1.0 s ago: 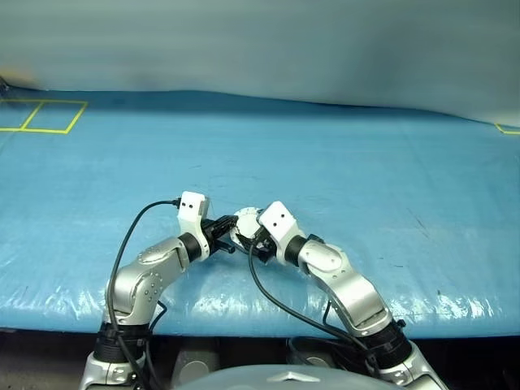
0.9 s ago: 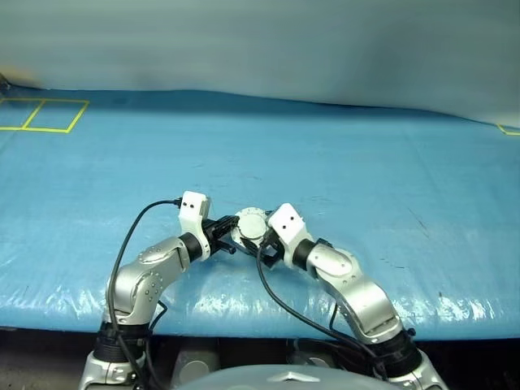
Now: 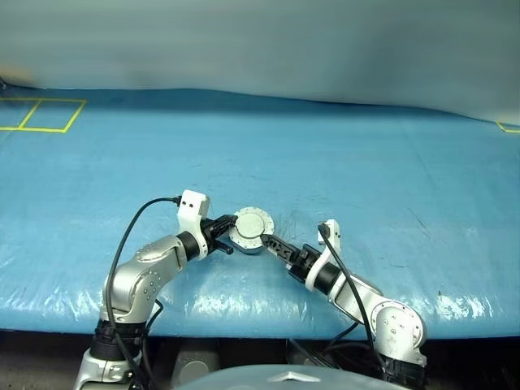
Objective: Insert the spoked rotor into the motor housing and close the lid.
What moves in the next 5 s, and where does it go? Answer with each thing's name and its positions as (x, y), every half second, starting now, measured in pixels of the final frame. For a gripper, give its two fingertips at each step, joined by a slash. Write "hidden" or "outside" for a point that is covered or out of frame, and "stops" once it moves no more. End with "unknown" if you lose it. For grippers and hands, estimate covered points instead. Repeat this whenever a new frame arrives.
round silver motor housing with lid: (251, 230) (246, 231) (242, 231) (243, 216) (243, 196) (231, 190) (222, 203) (218, 198) (215, 170) (214, 156) (201, 167)
left gripper: (237, 216)/(236, 214) (233, 216)/(231, 215) (229, 215)/(227, 213) (216, 201)/(216, 204) (211, 189)/(212, 199) (222, 186)/(225, 208) (222, 188)/(225, 213) (219, 184)/(221, 205) (217, 158)/(218, 176) (219, 143)/(218, 160) (204, 154)/(203, 164)
right gripper: (261, 235)/(263, 242) (257, 233)/(261, 243) (253, 236)/(257, 243) (255, 222)/(258, 229) (255, 203)/(257, 211) (245, 196)/(247, 206) (236, 209)/(239, 218) (238, 221)/(251, 217) (248, 231)/(277, 210) (257, 232)/(287, 212) (251, 238)/(280, 219)

